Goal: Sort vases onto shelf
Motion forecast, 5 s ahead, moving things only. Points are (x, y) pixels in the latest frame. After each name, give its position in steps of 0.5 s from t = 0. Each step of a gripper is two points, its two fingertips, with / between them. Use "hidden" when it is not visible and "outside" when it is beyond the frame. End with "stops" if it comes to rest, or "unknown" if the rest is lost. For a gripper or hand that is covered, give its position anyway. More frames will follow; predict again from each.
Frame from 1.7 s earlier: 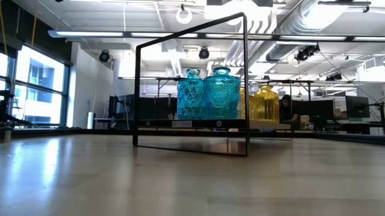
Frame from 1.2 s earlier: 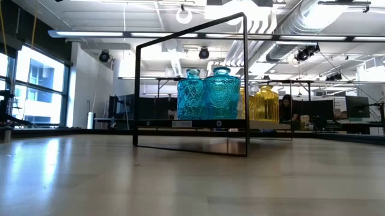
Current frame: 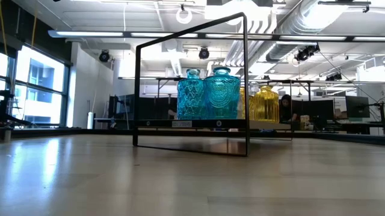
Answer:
clear conical glass vase: hidden hidden (302, 75) (272, 83) (279, 85) (293, 81) (291, 79) (289, 78) (288, 86) (288, 100) (280, 100)
robot's left gripper: (57, 0)/outside outside outside outside outside outside outside outside stops
robot's right gripper: outside outside (311, 45)/(311, 45) (273, 57)/(273, 57) (292, 64)/(292, 64) (298, 52)/(298, 52) (301, 50)/(301, 50) (295, 54)/(295, 54) (299, 69)/(299, 69) (291, 78)/(291, 78) (285, 79)/(285, 79)

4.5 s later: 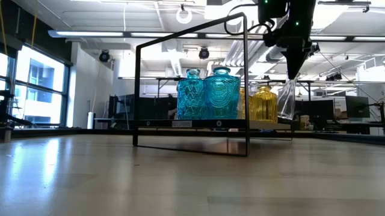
robot's right gripper: (291, 78)/(291, 78) (285, 79)/(285, 79) (285, 79)/(285, 79) (284, 79)/(285, 79) (280, 78)/(281, 78) (273, 77)/(275, 77) (268, 73)/(269, 73) (293, 60)/(294, 60) (305, 77)/(305, 77) (294, 83)/(294, 83) (288, 82)/(288, 82)

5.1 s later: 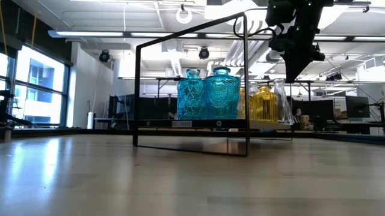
robot's right gripper: (288, 82)/(288, 82) (285, 81)/(285, 81) (288, 70)/(289, 70) (279, 31)/(279, 31) outside outside outside outside outside outside outside

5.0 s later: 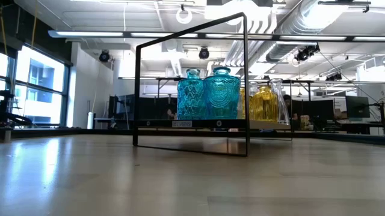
teal floral-pattern vase: hidden hidden (2, 71) (44, 35) (117, 2) hidden (239, 3) (262, 29) (266, 45) (270, 61) (262, 68)
robot's left gripper: outside outside outside (33, 13)/(30, 9) outside outside outside (247, 13)/(247, 10) (247, 31)/(248, 29) (257, 43)/(257, 41) (251, 50)/(251, 48)

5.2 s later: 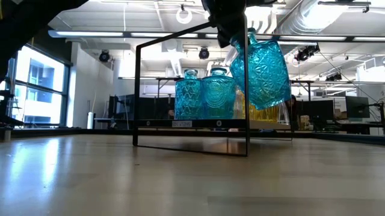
robot's left gripper: (247, 51)/(247, 49) (245, 52)/(245, 50) (245, 52)/(245, 50) (249, 50)/(249, 48) (247, 50)/(247, 48) (248, 50)/(248, 48) (253, 49)/(253, 46) (257, 47)/(257, 43) (258, 47)/(257, 43) (258, 46)/(257, 43) (259, 57)/(256, 55)
robot's right gripper: outside (326, 35)/(326, 35) (305, 82)/(305, 82) (288, 91)/(288, 91) (280, 92)/(280, 92) (274, 99)/(274, 99) (272, 98)/(272, 98) stops

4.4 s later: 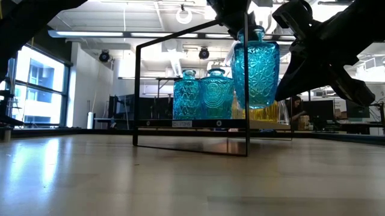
teal floral-pattern vase: (255, 70) (253, 74) (252, 78) (250, 83) (251, 83) (253, 85) (254, 85) (254, 85) (254, 85) (252, 85) (250, 86)
robot's left gripper: (258, 46)/(257, 43) (259, 52)/(256, 51) (260, 59)/(256, 57) (261, 60)/(256, 58) (263, 58)/(257, 57) (266, 52)/(260, 50) (262, 43)/(258, 41) (249, 15)/(248, 12) outside outside outside
robot's right gripper: (272, 98)/(272, 98) (272, 97)/(272, 97) (268, 96)/(268, 96) (268, 96)/(268, 96) (268, 96)/(268, 96) (266, 95)/(266, 95) (267, 95)/(267, 95) (275, 103)/(275, 103) (279, 108)/(279, 108) (271, 107)/(271, 107) (268, 108)/(268, 108)

